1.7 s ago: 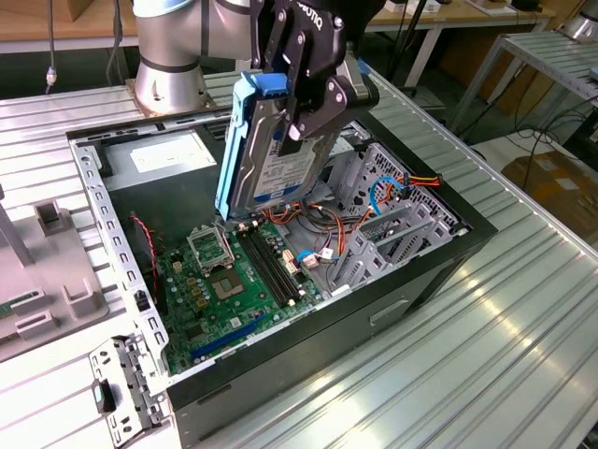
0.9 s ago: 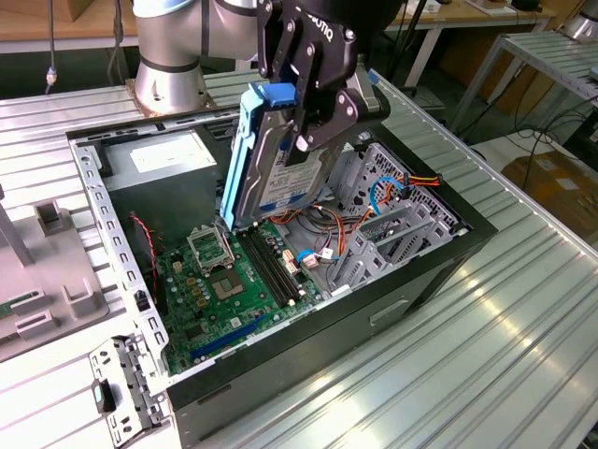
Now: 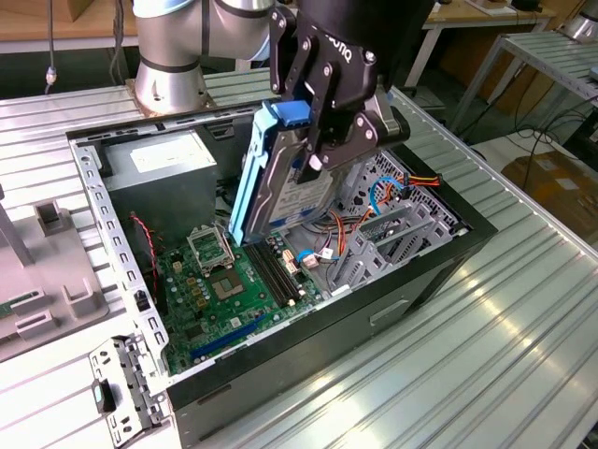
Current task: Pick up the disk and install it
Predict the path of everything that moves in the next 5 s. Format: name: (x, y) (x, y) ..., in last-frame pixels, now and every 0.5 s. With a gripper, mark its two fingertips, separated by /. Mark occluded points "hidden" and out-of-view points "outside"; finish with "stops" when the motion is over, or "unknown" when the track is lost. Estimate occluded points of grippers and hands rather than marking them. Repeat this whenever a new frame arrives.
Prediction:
hard disk in blue caddy: (303, 166) (311, 172) (320, 178) (329, 185) (343, 188) (360, 183) (371, 180) (378, 177) (386, 174) (394, 171) (402, 169)
gripper: (291, 154)/(306, 177) (296, 161)/(311, 184) (305, 166)/(320, 189) (321, 175)/(337, 199) (331, 175)/(348, 199) (353, 169)/(370, 192) (361, 167)/(377, 190) (367, 165)/(384, 187) (375, 163)/(392, 184) (385, 159)/(402, 181) (392, 157)/(409, 178)

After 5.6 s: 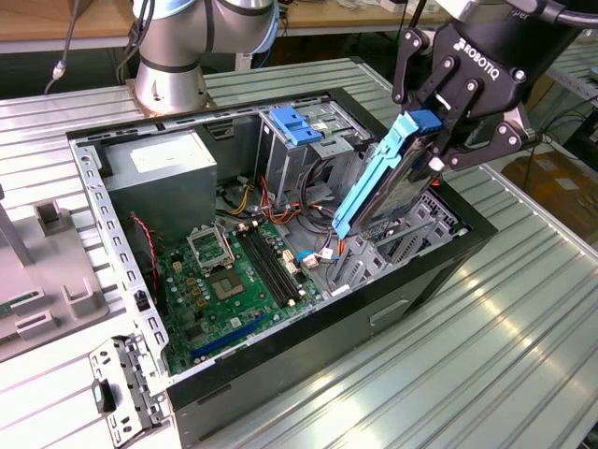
hard disk in blue caddy: (411, 166) (419, 163) (426, 161) (431, 159) (439, 157) (447, 154) (457, 153) (468, 154) (478, 157) (487, 161) (493, 166)
gripper: (400, 154)/(417, 175) (408, 152)/(424, 172) (414, 150)/(431, 170) (420, 148)/(437, 167) (428, 146)/(444, 165) (434, 144)/(451, 162) (448, 142)/(464, 160) (456, 143)/(473, 161) (468, 146)/(485, 164) (476, 149)/(493, 168) (486, 156)/(503, 175)

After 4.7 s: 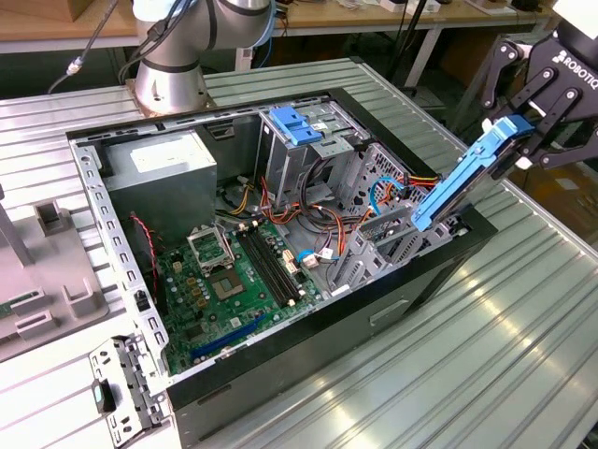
hard disk in blue caddy: (491, 164) (495, 168) (498, 170) (497, 170) (497, 170) (496, 171) (494, 171) (493, 172) (491, 173) (490, 174) (483, 177)
gripper: (479, 152)/(496, 170) (489, 158)/(506, 177) (491, 159)/(508, 178) (491, 159)/(508, 178) (489, 160)/(507, 179) (487, 160)/(505, 179) (486, 161)/(504, 180) (485, 161)/(503, 181) (484, 162)/(501, 181) (481, 164)/(498, 183) (476, 166)/(493, 186)

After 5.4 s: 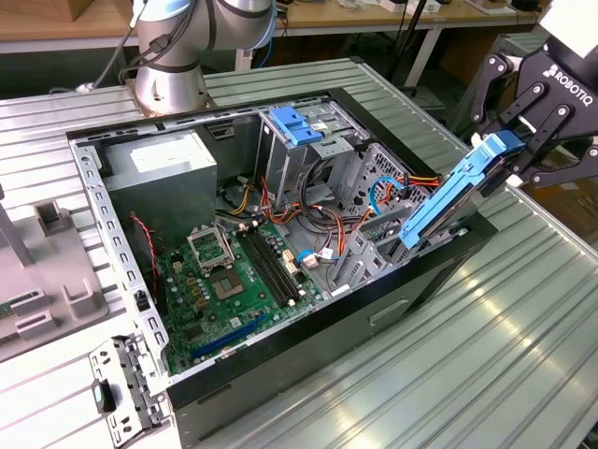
hard disk in blue caddy: (478, 179) (471, 180) (465, 176) (456, 171) (451, 171) (447, 172) (443, 172) (437, 171) (432, 171) (429, 173) (428, 175)
gripper: (471, 168)/(488, 188) (464, 169)/(481, 189) (456, 164)/(474, 184) (449, 163)/(465, 182) (444, 162)/(461, 181) (441, 162)/(457, 181) (438, 164)/(454, 182) (430, 161)/(446, 180) (423, 160)/(439, 178) (421, 162)/(436, 180) (421, 164)/(435, 182)

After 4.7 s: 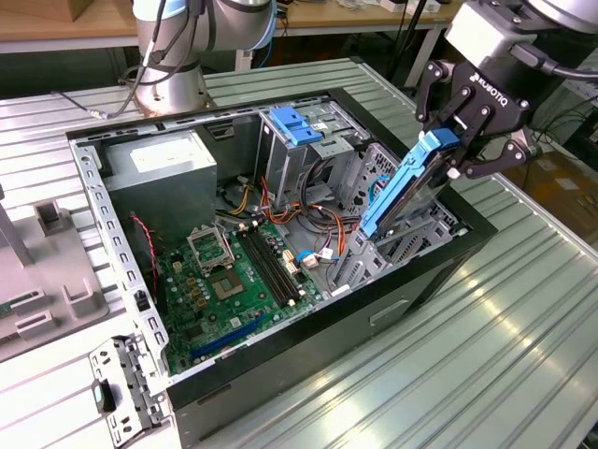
hard disk in blue caddy: (428, 174) (428, 175) (430, 178) (427, 182) (425, 187) (422, 189) (420, 192) (417, 197) (413, 203) (404, 215) (394, 227)
gripper: (421, 163)/(435, 181) (421, 165)/(436, 182) (423, 168)/(438, 186) (421, 173)/(435, 190) (418, 177)/(433, 194) (416, 180)/(431, 197) (415, 183)/(429, 200) (414, 184)/(428, 201) (414, 183)/(429, 201) (411, 179)/(432, 204) (417, 188)/(425, 197)

